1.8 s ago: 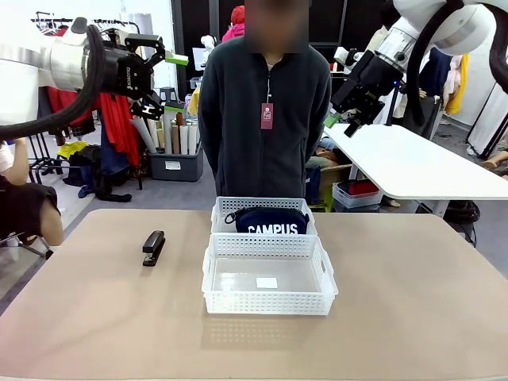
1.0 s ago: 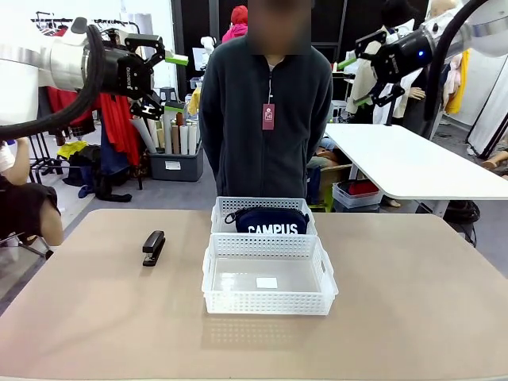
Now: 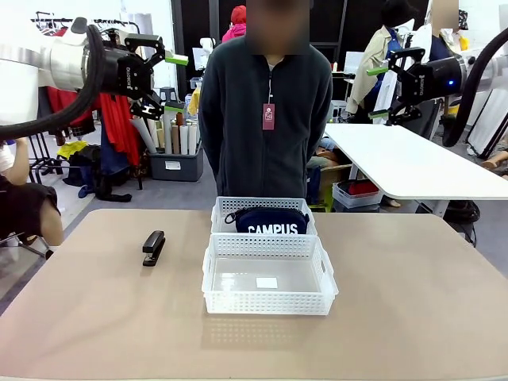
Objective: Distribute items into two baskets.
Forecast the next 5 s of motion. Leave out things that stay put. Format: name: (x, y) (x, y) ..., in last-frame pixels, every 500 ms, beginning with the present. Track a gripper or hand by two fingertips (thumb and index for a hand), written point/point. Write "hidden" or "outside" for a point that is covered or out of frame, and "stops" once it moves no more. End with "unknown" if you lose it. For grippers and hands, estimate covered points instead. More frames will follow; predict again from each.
human hand: outside outside outside outside (205, 190)/(200, 191) (186, 177)/(179, 173) (181, 184)/(164, 197) (181, 190)/(160, 211) (185, 188)/(164, 210) (189, 187)/(169, 208) (191, 187)/(170, 207)
robot's left gripper: (187, 64)/(184, 106) (187, 64)/(184, 106) (187, 64)/(184, 106) (187, 64)/(184, 106) (187, 64)/(184, 106) (187, 64)/(184, 106) (187, 64)/(184, 106) (187, 64)/(184, 106) (187, 64)/(184, 106) (187, 64)/(184, 106) (183, 80)/(170, 119)

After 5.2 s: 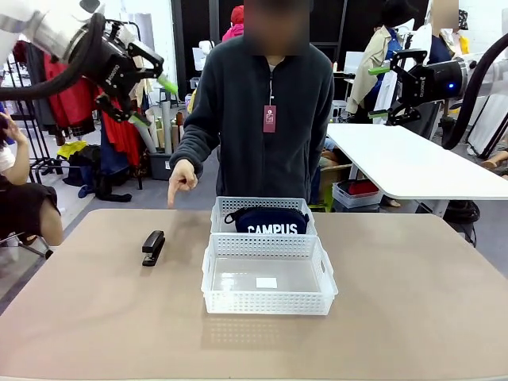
black stapler: (153, 248) (153, 248) (153, 248) (153, 248) (153, 248) (153, 248) (153, 248) (153, 248) (153, 248) (153, 248) (148, 231)
human hand: (191, 187)/(170, 207) (194, 185)/(172, 206) (196, 184)/(173, 205) (199, 184)/(175, 203) (198, 186)/(175, 203) (195, 188)/(174, 203) (194, 189)/(174, 203) (195, 190)/(173, 205) (197, 192)/(174, 207) (198, 193)/(175, 210) (203, 193)/(183, 209)
robot's left gripper: (177, 91)/(154, 123) (167, 151)/(133, 159) (168, 165)/(134, 168) (169, 173)/(135, 176) (158, 214)/(124, 212) (165, 229)/(133, 226) (167, 226)/(135, 224) (167, 234)/(136, 233) (167, 243)/(139, 242) (158, 250)/(145, 250) (157, 247)/(146, 247)

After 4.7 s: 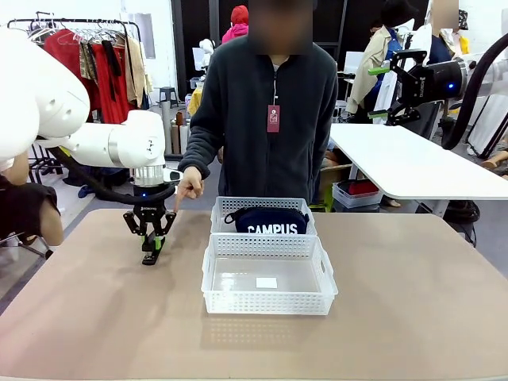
black stapler: (153, 248) (144, 220) (136, 193) (127, 166) (128, 157) stops
human hand: (198, 194)/(175, 211) (205, 192)/(188, 207) (212, 191)/(200, 203) (219, 190)/(213, 198) (217, 202)/(212, 208) (214, 209)/(210, 213) (214, 208)/(209, 212) (221, 197)/(215, 205) (238, 184)/(227, 202) (240, 203)/(230, 231) (242, 195)/(230, 222)
robot's left gripper: (157, 249)/(146, 249) (156, 244)/(145, 243) (143, 212)/(131, 212) (136, 164)/(123, 164) (134, 149)/(122, 149) stops

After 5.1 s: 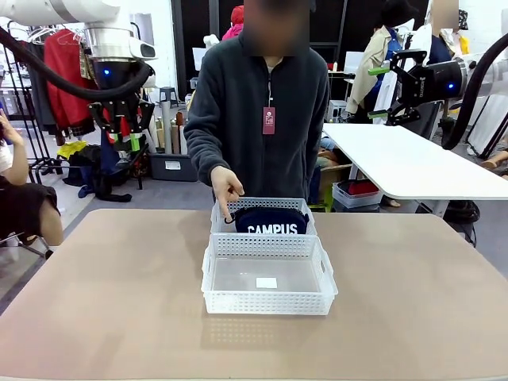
black stapler: (129, 153) (156, 158) (183, 163) (210, 171) (234, 188) (258, 205) (277, 221) (278, 231) (278, 241) (277, 251) (271, 261)
robot's left gripper: (135, 151)/(122, 151) (152, 153)/(140, 151) (184, 168)/(177, 164) (199, 170)/(196, 165) (206, 176)/(203, 171) (261, 210)/(261, 204) (266, 224)/(268, 218) (267, 227)/(268, 220) (270, 231)/(271, 225) (271, 257)/(271, 250) (262, 268)/(263, 261)

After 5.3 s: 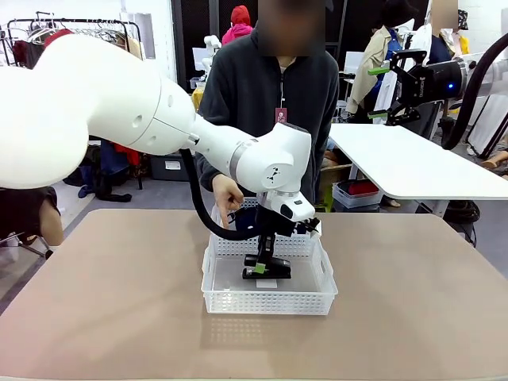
human hand: (240, 201)/(226, 229) (240, 201)/(226, 229) (237, 190)/(236, 206) (229, 174)/(225, 179) (218, 193)/(214, 199) (215, 202)/(211, 206) (210, 206)/(205, 210) (208, 202)/(206, 205) outside outside outside
robot's left gripper: (261, 271)/(261, 264) (260, 274)/(261, 260) (262, 274)/(263, 253) (264, 271)/(264, 250) (264, 272)/(264, 251) (272, 266)/(270, 246) (274, 225)/(257, 214) (261, 191)/(240, 193) (259, 196)/(238, 196) (243, 175)/(219, 182) (209, 121)/(190, 142)

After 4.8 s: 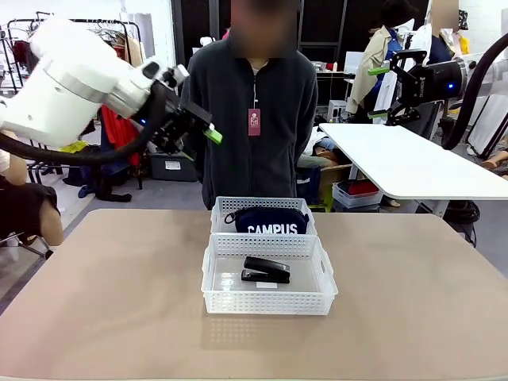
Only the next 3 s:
robot's left gripper: (221, 144)/(198, 158) (196, 96)/(184, 124) (196, 96)/(185, 126) (197, 96)/(188, 128) (194, 93)/(192, 129) (191, 90)/(191, 126) (191, 90)/(191, 126)

